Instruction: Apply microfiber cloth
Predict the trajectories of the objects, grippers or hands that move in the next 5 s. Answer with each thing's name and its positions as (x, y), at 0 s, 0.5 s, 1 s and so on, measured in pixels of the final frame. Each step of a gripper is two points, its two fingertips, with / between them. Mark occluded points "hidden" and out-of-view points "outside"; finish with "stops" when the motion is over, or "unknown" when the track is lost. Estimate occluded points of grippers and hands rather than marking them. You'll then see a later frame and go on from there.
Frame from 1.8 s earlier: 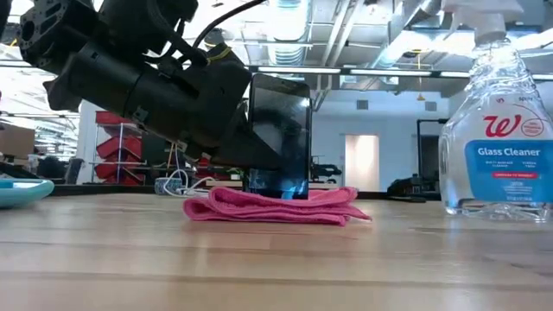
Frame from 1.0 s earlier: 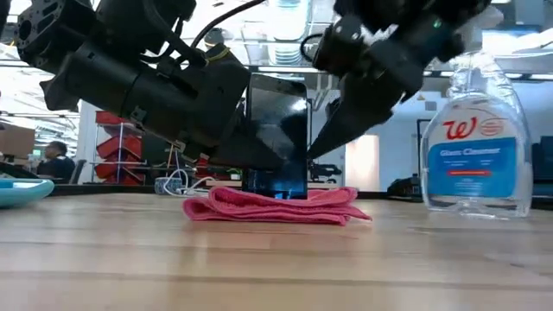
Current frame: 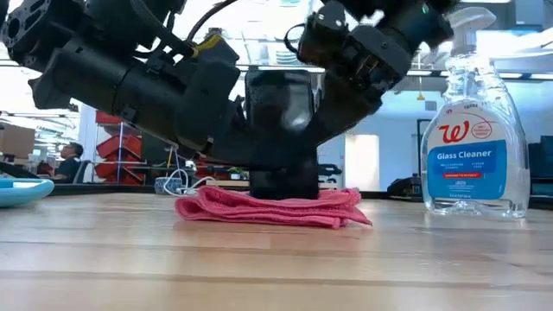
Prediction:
black smartphone: (282, 136) (296, 92) (276, 134) (258, 124) (292, 135) (283, 136) (278, 136) (283, 134) (283, 130) (251, 101) (194, 84)
pink microfiber cloth: (272, 207) (272, 207) (269, 207) (269, 207) (269, 207) (263, 207) stops
left gripper: (286, 165)/(276, 161) (218, 143)/(214, 138) (206, 134)/(201, 131) (205, 134)/(200, 131) (207, 119)/(200, 120) (235, 126)/(223, 128) (261, 144)/(245, 145) (275, 195)/(265, 186) (281, 196)/(274, 189) (237, 152)/(233, 147) (180, 128)/(176, 123)
right gripper: (292, 149)/(296, 145) (313, 92)/(315, 88) (296, 134)/(299, 130) (282, 126)/(286, 122) (309, 147)/(313, 143) (299, 150)/(302, 146) (292, 152)/(295, 148) (298, 146)/(301, 143) (299, 145)/(303, 141) (285, 140)/(290, 133) (256, 188)/(267, 185)

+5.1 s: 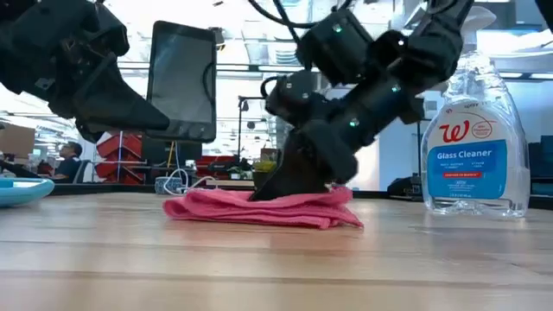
black smartphone: (181, 82) (202, 83) (222, 84) (242, 76) (262, 64) (271, 61) (271, 63) (270, 61) (270, 60) (271, 65) (273, 67)
pink microfiber cloth: (262, 208) (265, 132) (267, 57) (270, 35) (274, 27) (282, 45) (280, 51) (282, 20) (280, 29) (281, 62) (285, 71)
left gripper: (168, 124)/(164, 120) (197, 123)/(193, 119) (226, 122)/(221, 118) (245, 112)/(240, 108) (261, 100)/(257, 96) (269, 97)/(265, 93) (269, 100)/(264, 96) (266, 97)/(262, 93) (266, 96)/(262, 93) (269, 102)/(265, 98) (271, 104)/(266, 100)
right gripper: (250, 200)/(262, 199) (253, 116)/(262, 116) (256, 32)/(263, 34) (259, 13)/(265, 15) (261, 11)/(267, 12) (271, 29)/(277, 30) (268, 31)/(274, 32) (270, 9)/(276, 10) (267, 15)/(273, 16) (268, 45)/(274, 46) (272, 56)/(278, 56)

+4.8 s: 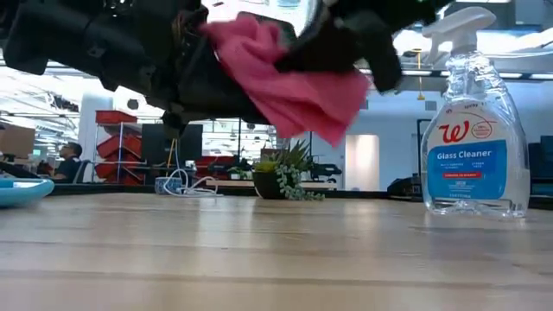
black smartphone: (273, 69) (272, 63) (270, 57) (277, 47) (278, 39) (270, 33) (272, 34) (276, 41) (275, 48) (275, 56) (276, 53)
pink microfiber cloth: (287, 78) (282, 60) (276, 43) (300, 82) (316, 97) (320, 78) (292, 26) (282, 9) (283, 36) (280, 41) (275, 35)
left gripper: (271, 106)/(267, 102) (270, 100)/(265, 96) (268, 94)/(264, 91) (273, 86)/(268, 82) (275, 79)/(271, 75) (273, 73)/(269, 69) (278, 75)/(274, 72) (279, 82)/(275, 78) (281, 86)/(276, 82) (281, 94)/(276, 90) (282, 91)/(277, 87)
right gripper: (275, 66)/(281, 66) (268, 41)/(274, 42) (261, 17)/(267, 19) (285, 60)/(291, 55) (300, 77)/(306, 69) (303, 54)/(308, 50) (272, 7)/(278, 6) (262, 0)/(268, 0) (261, 13)/(267, 13) (263, 24)/(269, 22) (250, 8)/(256, 8)

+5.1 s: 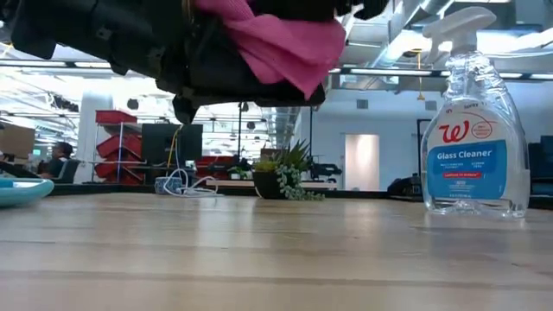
black smartphone: (276, 54) (276, 57) (280, 59) (283, 49) (276, 39) (247, 36) (241, 29) (240, 29) (245, 32) (249, 36) (254, 40)
pink microfiber cloth: (275, 35) (275, 36) (290, 56) (318, 41) (342, 71) (328, 198) (278, 198) stops
left gripper: (282, 92)/(277, 87) (281, 95)/(276, 91) (280, 99)/(275, 95) (278, 92)/(274, 87) (269, 83)/(264, 79) (238, 80)/(233, 76) (231, 72)/(226, 67) (229, 70)/(225, 67) (224, 74)/(221, 66) (219, 77)/(217, 65) (213, 81)/(213, 64)
right gripper: (248, 7)/(254, 7) (251, 12)/(257, 12) (273, 37)/(279, 35) (302, 26)/(308, 24) (327, 60)/(333, 59) (300, 191)/(307, 190) (270, 190)/(276, 184) (295, 66)/(300, 59) (280, 50)/(285, 45) (266, 33)/(271, 31) (251, 17)/(257, 16)

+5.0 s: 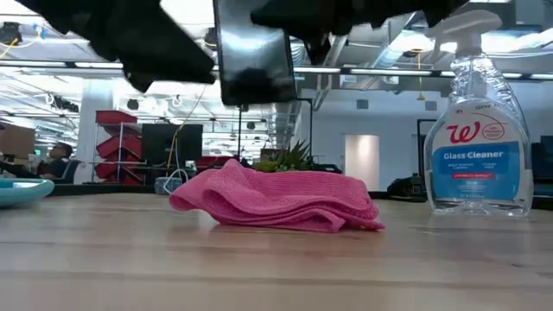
black smartphone: (254, 40) (261, 100) (266, 137) (268, 138) (269, 139) stops
pink microfiber cloth: (277, 199) (263, 203) (254, 206) (270, 203) (283, 200) (268, 200) (270, 194) (275, 189) (274, 190) (272, 190) (269, 190)
left gripper: (213, 81)/(213, 64) (180, 132)/(182, 118) (148, 188)/(152, 179) (191, 196)/(193, 187) (258, 171)/(254, 162) (201, 195)/(202, 190) (217, 209)/(219, 197) (260, 202)/(260, 188) (265, 196)/(263, 185) (270, 190)/(266, 183) (244, 198)/(249, 190)
right gripper: (251, 17)/(257, 16) (257, 81)/(263, 80) (263, 120)/(268, 118) (265, 121)/(270, 120) (265, 123)/(270, 121) (265, 124)/(270, 122) (265, 125)/(270, 124) (265, 127)/(270, 125) stops

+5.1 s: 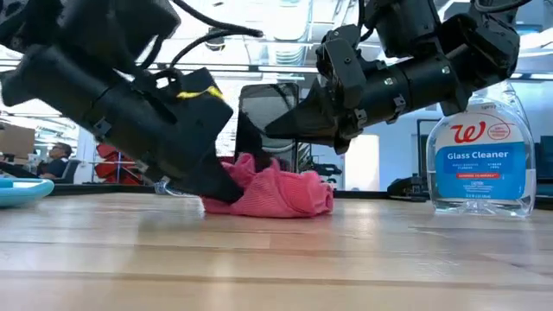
black smartphone: (268, 143) (270, 120) (274, 109) (278, 113) (279, 116) (276, 110) (273, 103) (266, 96) (256, 89) (210, 107) (182, 116)
pink microfiber cloth: (268, 190) (253, 196) (247, 198) (244, 202) stops
left gripper: (236, 201)/(243, 192) (196, 156)/(200, 146) (213, 135)/(219, 127) (205, 203)/(217, 193) (200, 200)/(213, 188) (225, 158)/(231, 149) (250, 115)/(248, 111) (261, 87)/(256, 84) (256, 77)/(252, 74) (209, 93)/(204, 91) (178, 102)/(174, 99)
right gripper: (265, 130)/(270, 129) (271, 105)/(276, 103) (276, 93)/(281, 92) (277, 98)/(283, 96) (278, 101)/(283, 99) (276, 93)/(281, 92) (274, 86)/(279, 84) (271, 95)/(279, 89) (266, 123)/(281, 109) (248, 149)/(258, 140) (220, 181)/(229, 175)

